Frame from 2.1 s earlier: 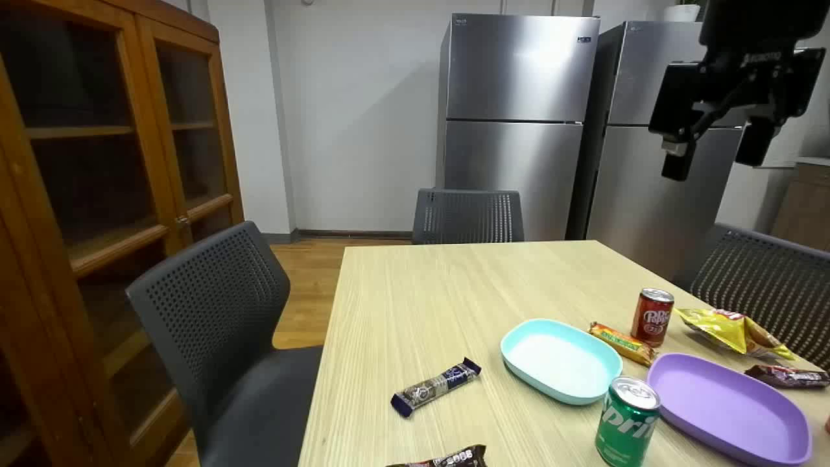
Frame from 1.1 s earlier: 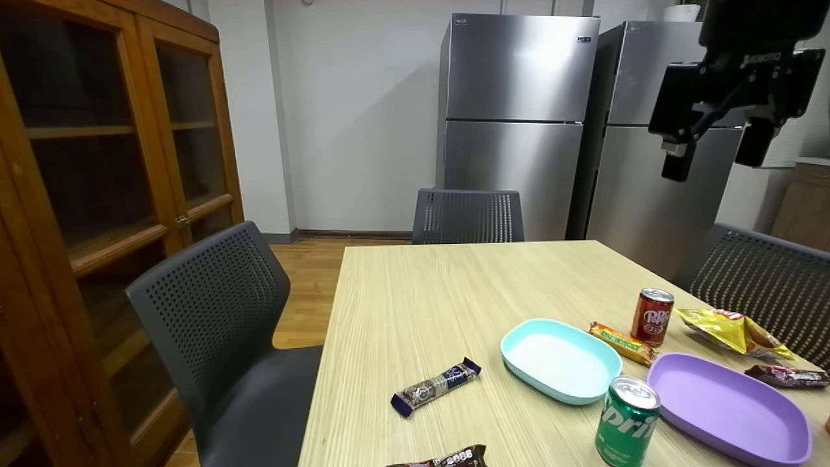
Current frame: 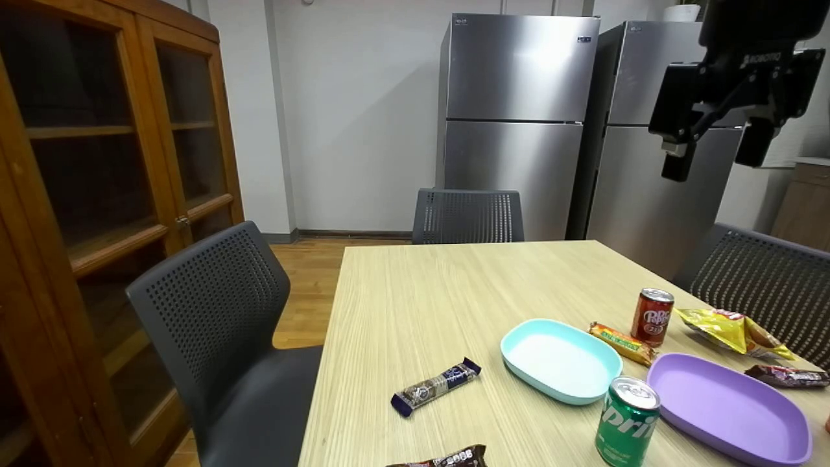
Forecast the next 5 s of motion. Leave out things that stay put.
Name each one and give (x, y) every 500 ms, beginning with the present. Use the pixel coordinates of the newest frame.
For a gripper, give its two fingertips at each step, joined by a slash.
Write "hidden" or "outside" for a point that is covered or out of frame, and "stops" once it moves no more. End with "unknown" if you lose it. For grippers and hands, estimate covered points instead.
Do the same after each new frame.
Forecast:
gripper: (741, 162)/(677, 178) (725, 173)/(662, 188) (650, 207)/(583, 218) (594, 234)/(527, 239) (552, 250)/(488, 249) (506, 267)/(446, 261) (475, 300)/(420, 290) (463, 335)/(410, 324) (464, 354)/(412, 343) (465, 354)/(413, 343) (470, 356)/(419, 346)

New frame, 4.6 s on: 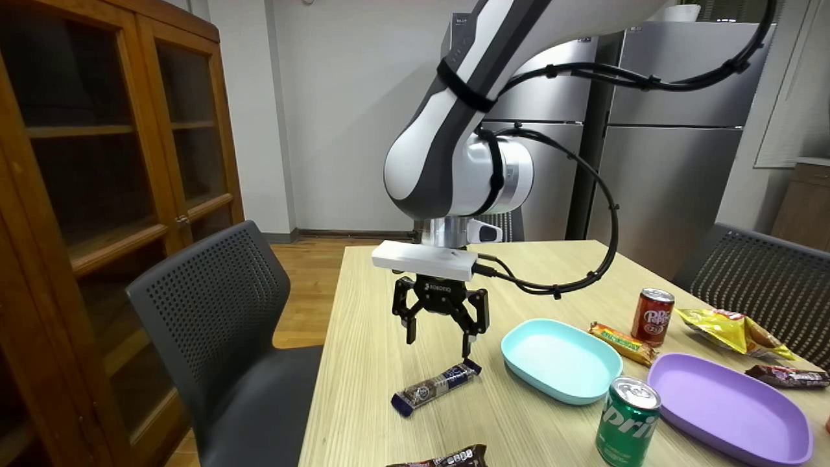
dark blue snack bar: (436, 387) (436, 387) (436, 387) (436, 387) (436, 388) (438, 387) (445, 371) (452, 354) (468, 339) (509, 327) (550, 331)
gripper: (465, 354)/(413, 343) (473, 359)/(422, 348) (471, 375)/(422, 361) (469, 381)/(420, 366) (468, 387)/(421, 373) (454, 392)/(433, 385) (448, 386)/(437, 382) (454, 366)/(442, 364) (473, 332)/(461, 330) (518, 324)/(505, 321) (557, 328)/(544, 325)

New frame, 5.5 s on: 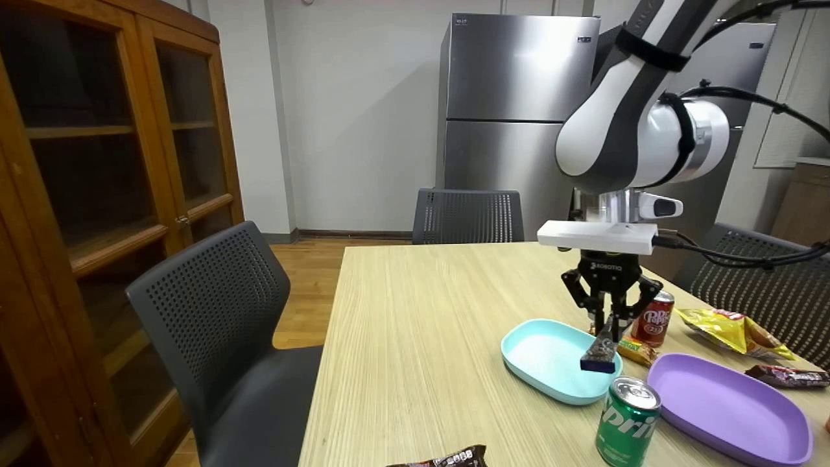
dark blue snack bar: (606, 341) (645, 345) (670, 352) (692, 368) (695, 384) (689, 391) stops
gripper: (617, 339)/(602, 336) (658, 345)/(642, 342) (685, 350)/(668, 347) (706, 368)/(689, 365) (707, 381)/(690, 378) (696, 388)/(676, 383) (709, 365)/(651, 353) (693, 342)/(627, 326) stops

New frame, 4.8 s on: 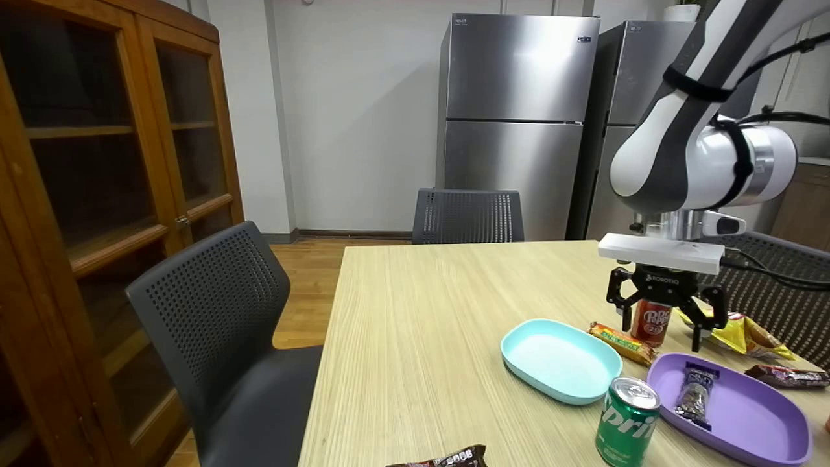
gripper: (694, 348)/(629, 331) (694, 335)/(631, 329) (698, 324)/(640, 327) (698, 325)/(639, 327) (687, 320)/(634, 328) (673, 312)/(634, 329) (655, 318)/(624, 340) (647, 313)/(623, 336) (638, 321)/(619, 345) (639, 322)/(625, 348) (636, 323)/(625, 349)

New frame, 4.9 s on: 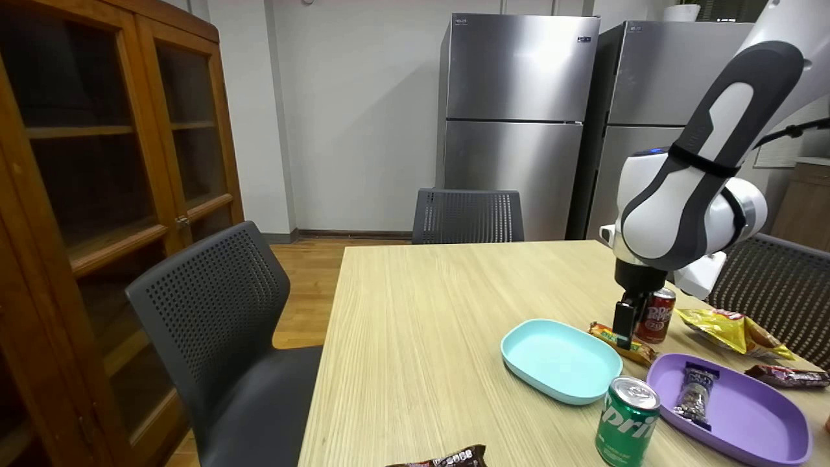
orange granola bar: (622, 342) (622, 342) (623, 342) (623, 340) (621, 326) (619, 308) (623, 318) (646, 336) (705, 370) (752, 390) (740, 389)
gripper: (637, 322)/(626, 348) (638, 333)/(627, 359) (637, 340)/(628, 358) (637, 344)/(631, 355) (633, 326)/(626, 336) (634, 308)/(626, 317) (638, 320)/(625, 327) (659, 341)/(639, 345) (718, 375)/(690, 374) (766, 406)/(731, 399) (755, 405)/(719, 396)

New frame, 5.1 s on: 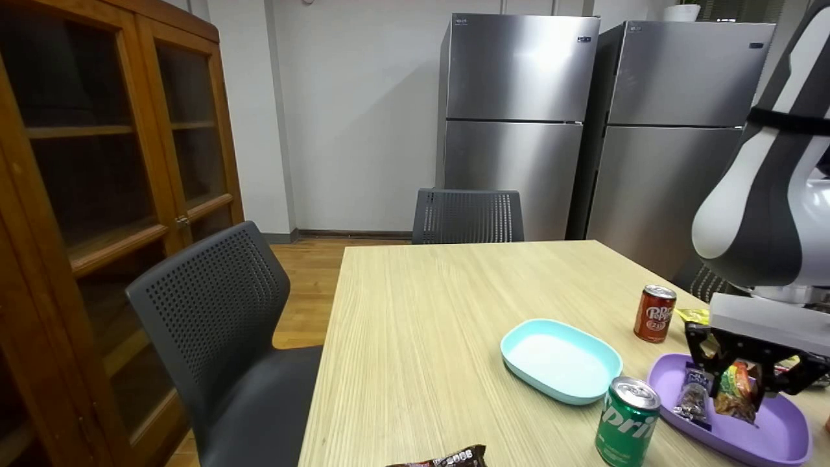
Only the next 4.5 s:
orange granola bar: (738, 389) (730, 393) (742, 416) (761, 427) stops
gripper: (751, 404)/(716, 394) (740, 403)/(706, 392) (755, 406)/(692, 384) (784, 398)/(702, 372) (787, 360)/(708, 342) (777, 355)/(700, 337) (772, 352)/(696, 336) (754, 334)/(686, 323) (733, 315)/(671, 306) (709, 313)/(653, 305)

